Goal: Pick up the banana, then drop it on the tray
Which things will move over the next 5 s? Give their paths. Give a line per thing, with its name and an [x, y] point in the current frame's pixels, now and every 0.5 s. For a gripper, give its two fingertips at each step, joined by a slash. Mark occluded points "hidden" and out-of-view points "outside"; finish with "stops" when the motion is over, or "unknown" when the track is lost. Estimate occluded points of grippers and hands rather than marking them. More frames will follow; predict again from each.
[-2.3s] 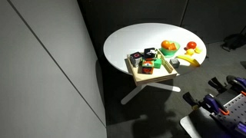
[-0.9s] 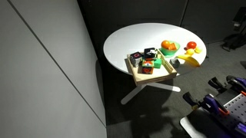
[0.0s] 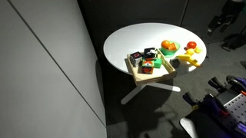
gripper: [221, 32]/[209, 35] [219, 34]/[207, 37] [218, 34]/[207, 38] [212, 40]/[200, 44] [206, 45]/[195, 49] [200, 48]/[191, 52] [196, 50]/[187, 54] [194, 52]/[185, 56] [193, 53]/[185, 57] [192, 55]/[184, 59] [191, 56]/[184, 60]

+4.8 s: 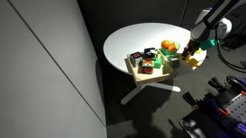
yellow banana: [189, 59] [188, 60] [188, 59] [188, 56] [187, 52] [186, 49] [184, 47] [184, 47] [182, 47] [179, 47] [177, 48]
gripper: [191, 55]/[184, 59] [189, 58]/[185, 60] [190, 57]/[186, 59] [190, 54]/[187, 56] [190, 51]/[186, 52] [188, 47]/[184, 49] [185, 46]/[182, 47] [185, 46]/[182, 47] [185, 46]/[182, 47] [182, 47]/[179, 48] [177, 47]/[174, 49]

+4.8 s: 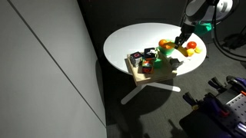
yellow banana: [178, 48] [175, 49] [174, 51] [171, 53] [170, 56] [168, 60] [165, 63] [163, 66] stops
gripper: [179, 47]/[176, 48] [177, 48]/[173, 50] [176, 49]/[172, 51] [174, 51]/[170, 53] [172, 55]/[168, 57] [172, 57]/[167, 59] [172, 58]/[165, 60] [173, 55]/[161, 59] [171, 51]/[159, 55] [171, 44]/[159, 47] [176, 39]/[165, 43]

